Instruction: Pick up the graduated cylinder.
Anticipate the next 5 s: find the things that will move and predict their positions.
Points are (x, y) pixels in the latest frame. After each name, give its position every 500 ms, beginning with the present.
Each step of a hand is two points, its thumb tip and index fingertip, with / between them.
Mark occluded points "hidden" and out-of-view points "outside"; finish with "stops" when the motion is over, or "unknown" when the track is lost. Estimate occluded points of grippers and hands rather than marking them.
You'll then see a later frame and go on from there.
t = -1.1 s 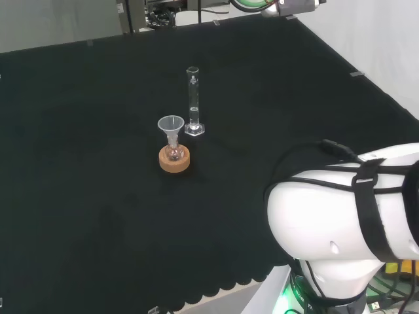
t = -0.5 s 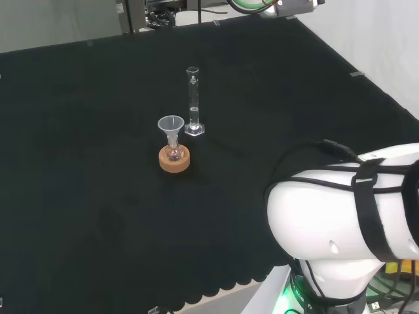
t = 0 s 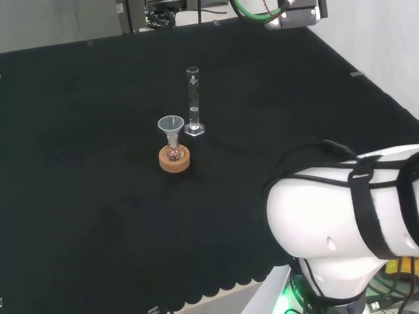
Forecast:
white and black robot hand: outside outside outside outside (220, 73)/(230, 56) (218, 91)/(227, 67) (211, 104)/(219, 76) (205, 105)/(212, 75) (201, 104)/(206, 73) (194, 105)/(197, 75) (193, 106)/(194, 80)

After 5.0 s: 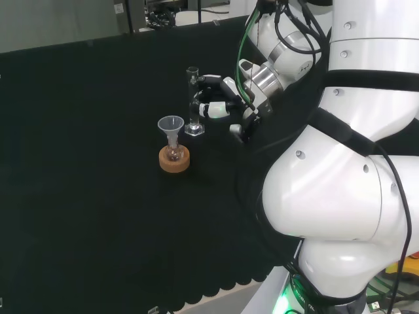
glass graduated cylinder: (194, 102) (194, 102) (194, 102) (194, 103) (194, 102) (194, 101) (194, 100) (195, 98) (198, 95) (200, 90) (205, 84)
white and black robot hand: (193, 106)/(194, 80) (191, 104)/(192, 78) (191, 103)/(190, 79) (190, 103)/(188, 81) (190, 102)/(187, 82) (189, 101)/(186, 83) (189, 100)/(186, 84) (189, 98)/(188, 83) (191, 95)/(192, 80) (192, 90)/(193, 75) (197, 85)/(196, 70)

